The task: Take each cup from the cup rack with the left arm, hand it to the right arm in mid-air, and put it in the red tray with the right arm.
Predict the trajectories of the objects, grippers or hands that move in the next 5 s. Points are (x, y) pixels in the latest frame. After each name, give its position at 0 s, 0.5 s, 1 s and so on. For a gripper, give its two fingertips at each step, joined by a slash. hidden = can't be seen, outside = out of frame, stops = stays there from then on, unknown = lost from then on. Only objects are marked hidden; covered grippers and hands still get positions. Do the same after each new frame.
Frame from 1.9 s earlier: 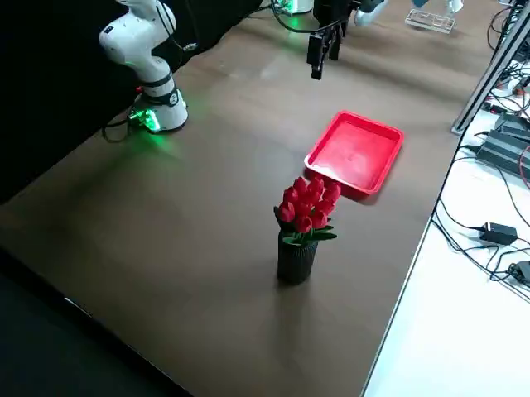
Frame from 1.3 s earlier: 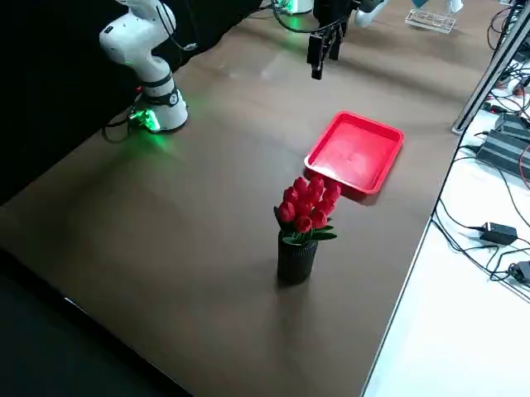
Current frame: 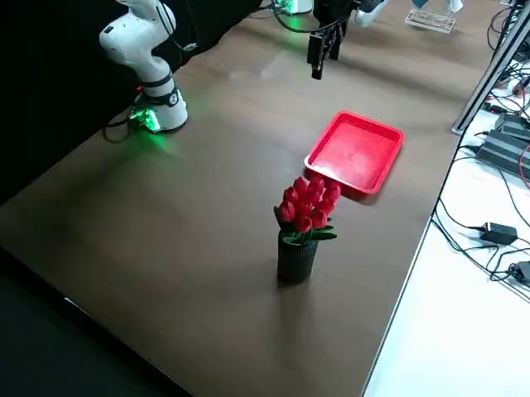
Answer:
robot's left gripper: outside outside (409, 0)/outside outside outside outside outside outside outside outside outside
robot's right gripper: (311, 83)/(326, 64) (311, 83)/(326, 64) (311, 83)/(326, 64) (311, 83)/(326, 64) (311, 83)/(326, 64) (311, 83)/(326, 64) (311, 83)/(326, 64) (311, 83)/(326, 64) (313, 82)/(328, 63) (325, 75)/(340, 52) (352, 75)/(367, 47)

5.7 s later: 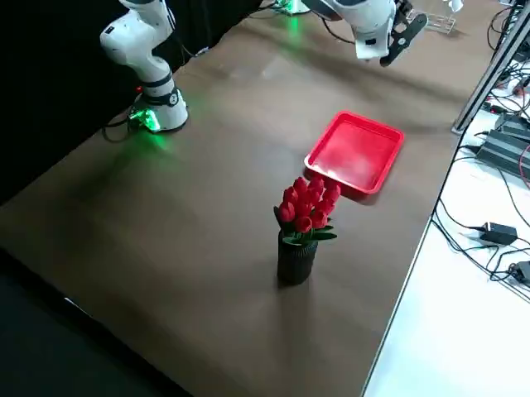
robot's left gripper: outside outside/(377, 11) outside/(378, 9) outside/(378, 9) outside/(379, 8) outside/(391, 2) outside/(406, 5) outside/(429, 0) outside outside outside
robot's right gripper: (369, 56)/(392, 26) (363, 15)/outside (373, 12)/outside (381, 4)/outside (387, 0)/outside (390, 7)/(393, 4) (397, 41)/(400, 37) (404, 90)/(408, 87) (391, 122)/(394, 120) (379, 132)/(381, 130) (371, 150)/(374, 148)

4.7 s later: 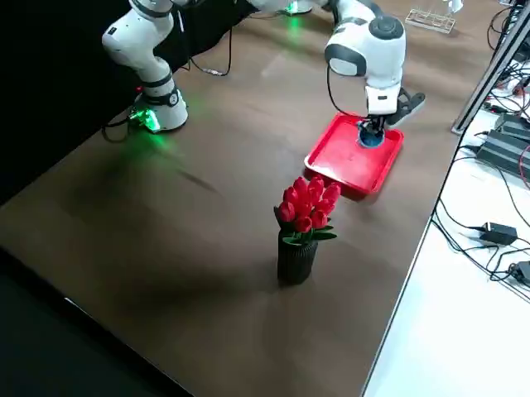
blue cup: (370, 135) (365, 147) (360, 160) (355, 163) (350, 166) stops
robot's left gripper: outside outside outside (435, 7)/outside stops
robot's right gripper: (375, 136)/(377, 134) (372, 155)/(375, 153) (367, 164)/(369, 162) (357, 166)/(359, 164) (351, 168)/(361, 162) (348, 163)/(368, 151) (359, 135)/(379, 120) (341, 98)/(353, 78) (327, 73)/(337, 53) stops

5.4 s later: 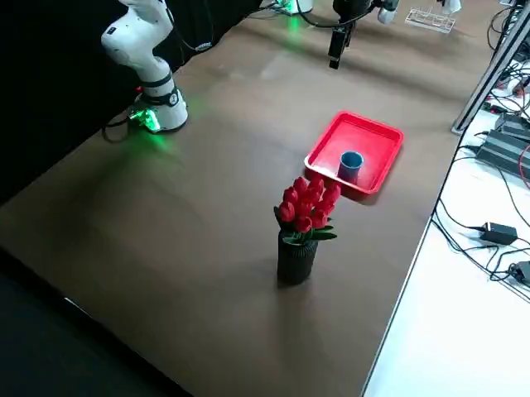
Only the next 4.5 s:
robot's left gripper: (435, 5)/outside (436, 4)/outside outside outside outside outside outside outside outside outside
robot's right gripper: (327, 71)/(337, 51) (331, 73)/(340, 52) (329, 75)/(340, 54) (329, 73)/(340, 52) (330, 73)/(341, 52) (336, 68)/(345, 47) (337, 64)/(348, 43) (345, 58)/(357, 30) (358, 49)/(371, 18) (374, 29)/outside

